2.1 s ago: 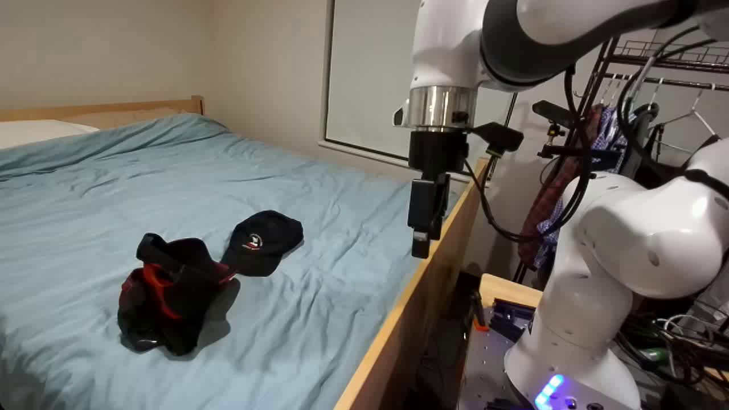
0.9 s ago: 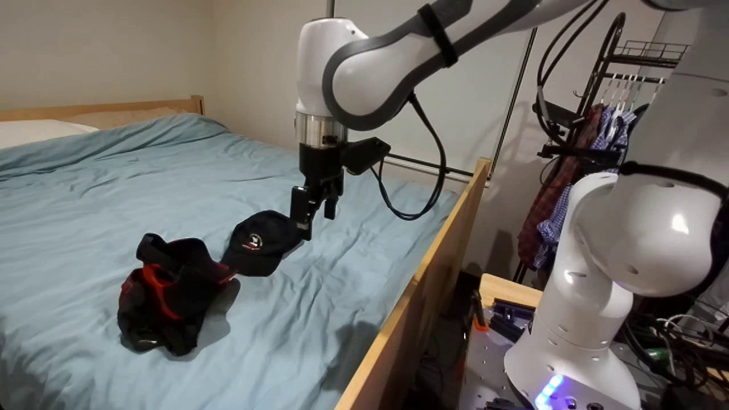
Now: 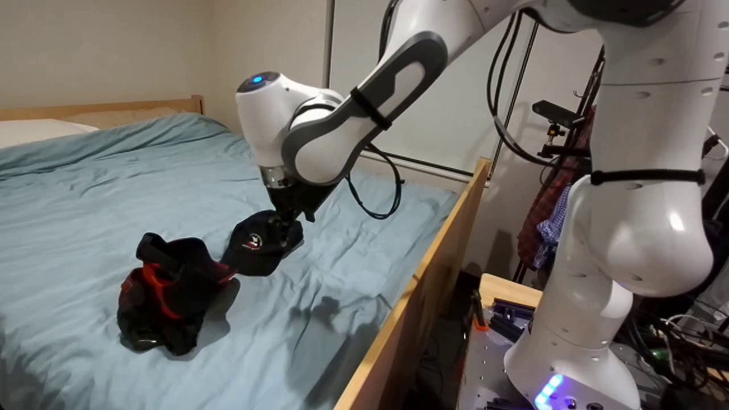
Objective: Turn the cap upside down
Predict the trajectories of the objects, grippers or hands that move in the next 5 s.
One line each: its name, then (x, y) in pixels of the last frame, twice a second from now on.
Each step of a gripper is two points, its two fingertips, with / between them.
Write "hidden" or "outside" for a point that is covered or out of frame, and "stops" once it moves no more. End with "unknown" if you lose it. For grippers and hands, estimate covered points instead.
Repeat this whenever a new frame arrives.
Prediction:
gripper: (310, 221)/(289, 248) (290, 231)/(268, 257) (272, 248)/(250, 275) (265, 247)/(250, 277) (268, 244)/(254, 274) (266, 248)/(253, 277) (256, 251)/(241, 279) (254, 244)/(238, 271) (253, 249)/(242, 266) (248, 241)/(245, 245) (250, 212)/(248, 214)

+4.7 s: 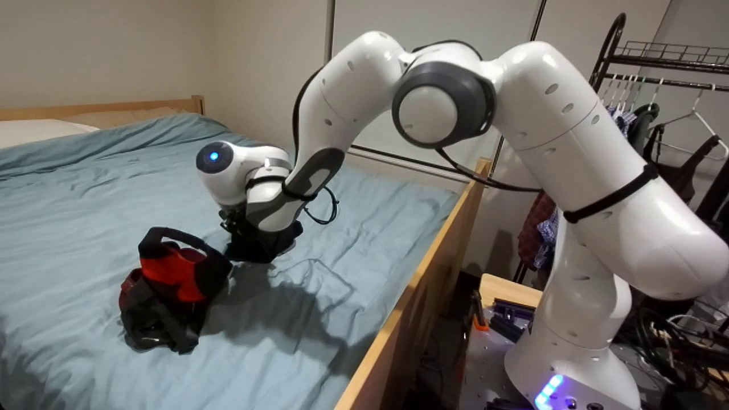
black baseball cap with logo: (255, 236) (247, 237) (235, 251) (252, 272) (293, 277) (291, 265) (296, 246) (298, 243) (300, 243) (306, 247) (308, 248)
gripper: (249, 221)/(247, 223) (251, 216)/(249, 218) (245, 231)/(243, 232) (263, 250)/(261, 250) (312, 255)/(310, 255) (306, 246)/(304, 246) (313, 221)/(311, 221) (314, 216)/(306, 218) (308, 203)/(289, 207) (312, 171)/(288, 177) (247, 208)/(218, 217)

